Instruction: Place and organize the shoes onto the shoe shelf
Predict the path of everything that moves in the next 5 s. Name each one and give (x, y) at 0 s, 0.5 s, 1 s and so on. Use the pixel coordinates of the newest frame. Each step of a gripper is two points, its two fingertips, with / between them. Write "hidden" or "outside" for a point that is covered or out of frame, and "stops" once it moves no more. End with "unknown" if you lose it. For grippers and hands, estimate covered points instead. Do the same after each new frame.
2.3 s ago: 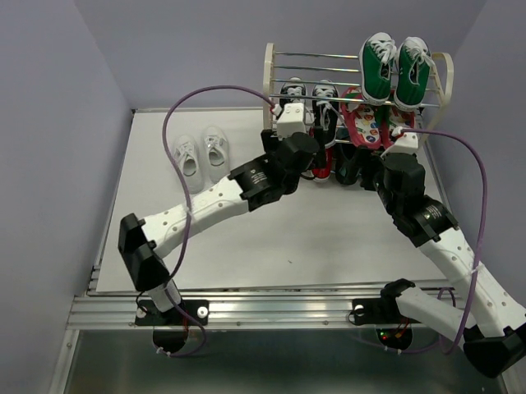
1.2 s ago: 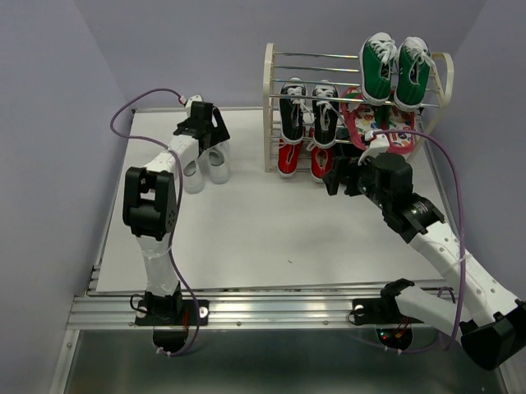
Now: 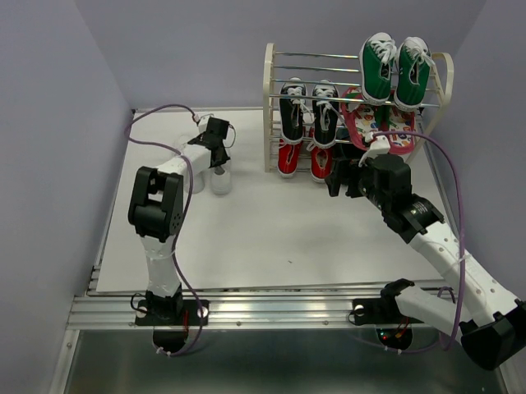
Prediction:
white sneaker: (219, 165) (252, 206) (263, 218) (262, 217) (261, 217) (261, 217) (266, 194) (278, 135) (294, 67) (331, 54) (341, 50)
robot's left gripper: (218, 163)/(219, 162) (251, 207)/(253, 206) (252, 219)/(276, 206) (199, 208)/(220, 189) (193, 212)/(214, 194) (194, 212)/(216, 195) (193, 212)/(215, 194) (187, 208)/(208, 189) (188, 205)/(209, 187) stops
robot's right gripper: (326, 177)/(354, 173) (316, 187)/(342, 181) (291, 216)/(315, 206) (267, 235)/(292, 222) (256, 238)/(280, 225) (269, 230)/(269, 230) (275, 215)/(277, 214) (288, 178)/(291, 177) (306, 99)/(309, 98) (339, 78)/(342, 77) (340, 80)/(343, 79)

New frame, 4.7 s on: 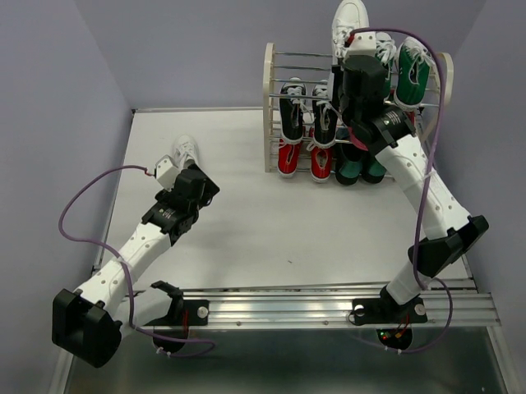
white sneaker: (348, 48) (342, 51) (340, 56) (337, 65) (336, 71) stops
white sneaker: (188, 163) (188, 163) (188, 163) (188, 163) (188, 163) (188, 163) (188, 163) (189, 163) (239, 190) (266, 215) (277, 199)
robot's left gripper: (188, 201)/(210, 184) (190, 202)/(212, 184) (192, 201)/(214, 184) (192, 201)/(214, 185) (192, 201)/(214, 184) (180, 188)/(201, 170) (179, 180)/(200, 167) (190, 174)/(194, 173) (232, 198)/(234, 197) (260, 233)/(262, 233) (268, 222)/(271, 223)
robot's right gripper: (342, 80)/(345, 80) (343, 77)/(347, 77) (339, 82)/(342, 82) (337, 81)/(346, 81) (331, 77)/(353, 78) (328, 83)/(365, 80) (343, 90)/(381, 78) (334, 117)/(369, 107) (327, 155)/(357, 148) (321, 168)/(349, 160) (330, 166)/(360, 162)

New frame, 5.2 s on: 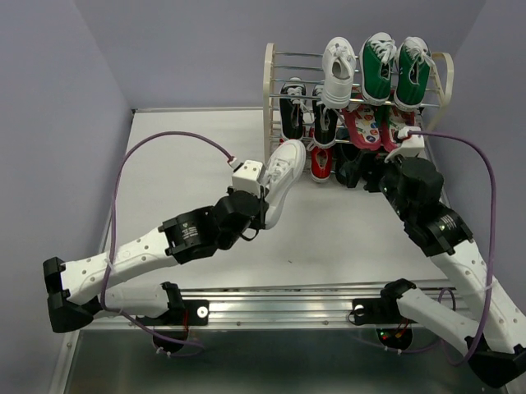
white sneaker: (279, 182) (285, 120) (292, 74) (301, 56) (299, 59) (304, 56) (302, 70) (302, 73) (302, 72) (302, 70) (301, 67)
robot's left gripper: (263, 203)/(267, 204) (269, 150)/(273, 151) (284, 98)/(288, 98) (289, 84)/(293, 84) (289, 85)/(293, 85) (293, 81)/(297, 82) (288, 77)/(301, 78) (283, 74)/(309, 74) (286, 81)/(296, 81) (290, 76)/(300, 76) (292, 73)/(302, 72)
robot's right gripper: (346, 162)/(377, 161) (354, 160)/(387, 162) (355, 160)/(388, 163) (356, 160)/(388, 163) (354, 160)/(386, 163) (352, 162)/(384, 164) (352, 162)/(384, 164) stops

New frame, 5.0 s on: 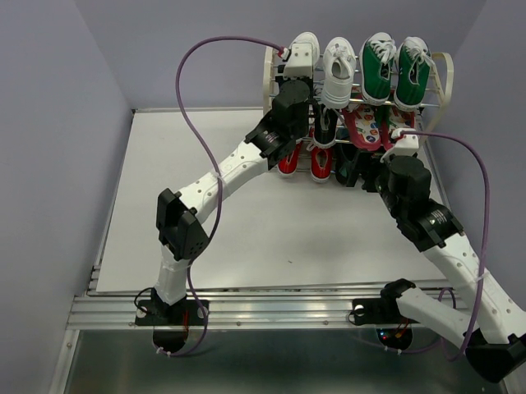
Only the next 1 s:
robot's left gripper: (292, 73)/(301, 72) (282, 74)/(312, 72) (277, 77)/(313, 75)

